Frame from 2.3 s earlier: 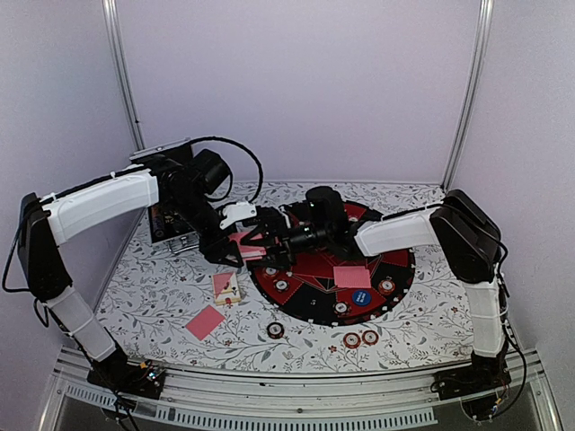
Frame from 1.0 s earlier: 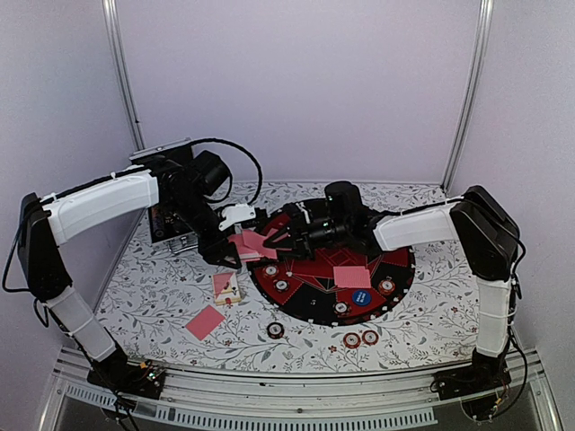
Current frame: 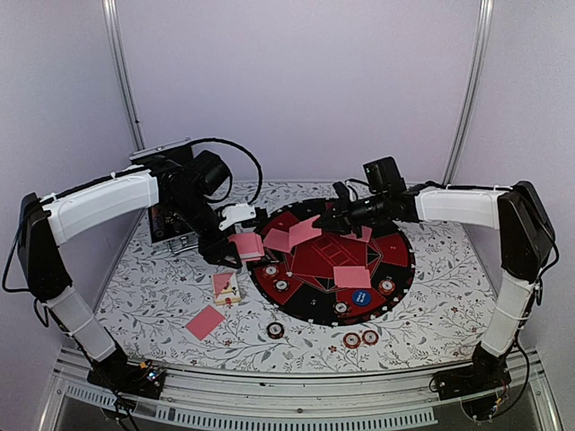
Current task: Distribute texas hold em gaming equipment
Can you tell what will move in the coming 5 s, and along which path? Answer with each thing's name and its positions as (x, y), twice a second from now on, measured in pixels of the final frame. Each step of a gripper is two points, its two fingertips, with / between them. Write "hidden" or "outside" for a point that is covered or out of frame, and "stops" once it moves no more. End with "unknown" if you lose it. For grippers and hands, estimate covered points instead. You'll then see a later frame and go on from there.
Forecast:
red-backed playing card: (305, 231) (330, 206) (329, 213) (322, 229) hidden hidden hidden (315, 233) stops
pair of red-backed cards: (352, 277) (352, 277) (352, 277) (352, 277) (352, 277) (352, 277) (352, 277) (352, 277) (352, 277) (353, 284) (356, 299)
blue small blind button: (361, 297) (361, 297) (361, 297) (361, 297) (361, 297) (361, 297) (361, 297) (361, 297) (361, 297) (360, 300) (358, 309)
robot's right gripper: (314, 226)/(314, 226) (338, 187)/(339, 188) (324, 219)/(324, 219) (320, 231)/(320, 230) (309, 239)/(310, 238) (307, 236)/(310, 234) (304, 238)/(320, 226) (313, 242)/(337, 234) (321, 256)/(344, 257) (327, 270)/(349, 272) (334, 286)/(356, 288)

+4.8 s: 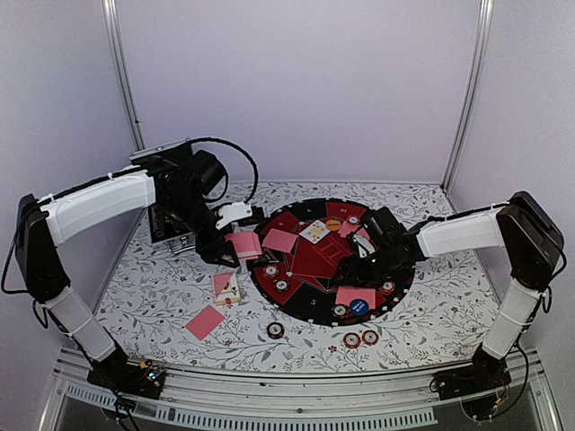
red-backed playing card: (242, 242) (242, 242) (242, 241) (243, 240) (243, 240) (244, 242) (244, 243) (246, 243) (253, 244) (264, 245) (292, 225)
robot's right gripper: (331, 284)/(353, 286) (324, 256)/(349, 262) (296, 240)/(314, 255) (253, 251)/(267, 272) (250, 248)/(262, 271) (235, 241)/(246, 263) (235, 245)/(243, 264) (243, 246)/(247, 258) (253, 245)/(256, 253) (265, 247)/(267, 251) (295, 224)/(297, 227)

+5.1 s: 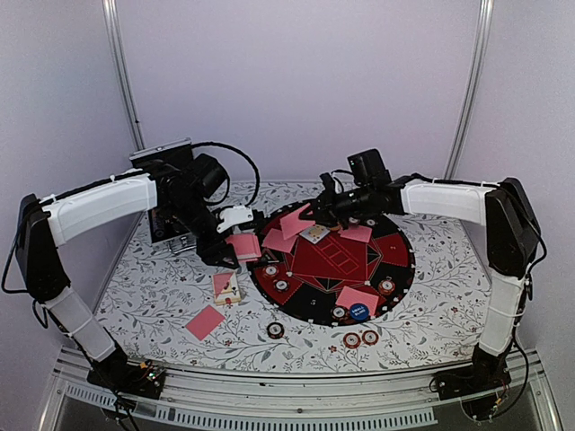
red-backed playing card: (296, 221) (332, 212) (325, 233) hidden (325, 247) (325, 246) (325, 246) stops
robot's right gripper: (300, 218)/(301, 220) (331, 202)/(332, 202) (332, 225)/(332, 225) (325, 230)/(325, 229) (315, 250)/(319, 246) (310, 251)/(321, 242) (302, 250)/(322, 242) (315, 266)/(335, 264) (313, 255)/(332, 256) (310, 249)/(328, 252) (307, 245)/(325, 249)

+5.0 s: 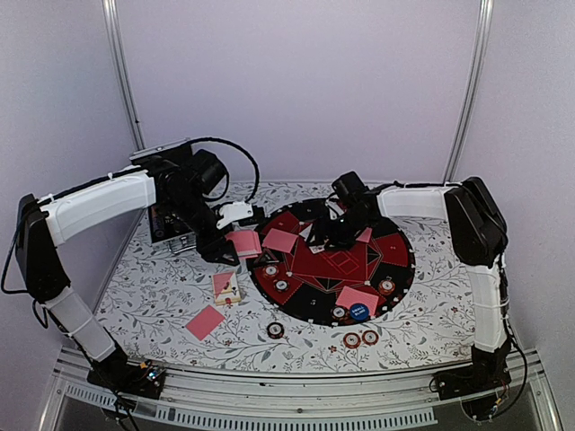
red-backed playing card: (242, 241) (243, 239) (243, 238) (243, 239) (243, 239) (245, 239) (249, 238) (255, 236) (264, 234) (273, 236) (281, 255)
robot's right gripper: (307, 244)/(325, 248) (268, 224)/(285, 237) (247, 234)/(261, 252) (230, 240)/(241, 260) (233, 243)/(240, 258) (246, 239)/(250, 249) (256, 237)/(257, 241) (265, 239)/(266, 240) (275, 233)/(276, 236) (289, 233)/(290, 236) (304, 223)/(305, 226)

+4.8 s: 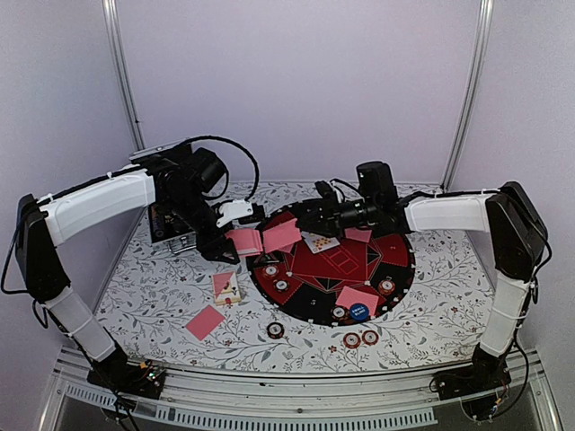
red-backed playing card: (281, 235) (279, 297) (279, 299) (279, 300) (277, 302) (273, 305) (292, 276) (326, 236) (349, 229) (337, 251) (330, 255)
robot's right gripper: (297, 225)/(298, 227) (317, 228)/(318, 229) (296, 250)/(309, 261) (293, 283)/(304, 294) (289, 289)/(296, 298) (288, 298)/(288, 299) (300, 279)/(300, 279) (334, 227)/(334, 227) (349, 212)/(350, 212) (325, 247)/(325, 247) (314, 260)/(317, 259)

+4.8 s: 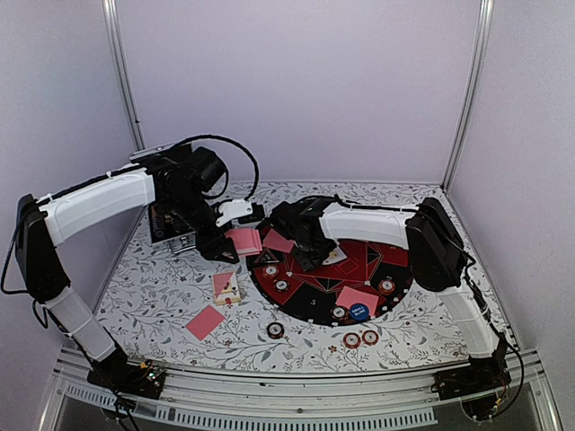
robot's right gripper: (317, 257)/(317, 257) (311, 258)/(317, 255) (306, 254)/(325, 250) (316, 274)/(334, 277) (316, 264)/(330, 270) (314, 257)/(327, 263) (285, 226)/(300, 242) (252, 238)/(265, 258) (231, 238)/(242, 259) (224, 244)/(233, 265) (234, 244)/(241, 261)

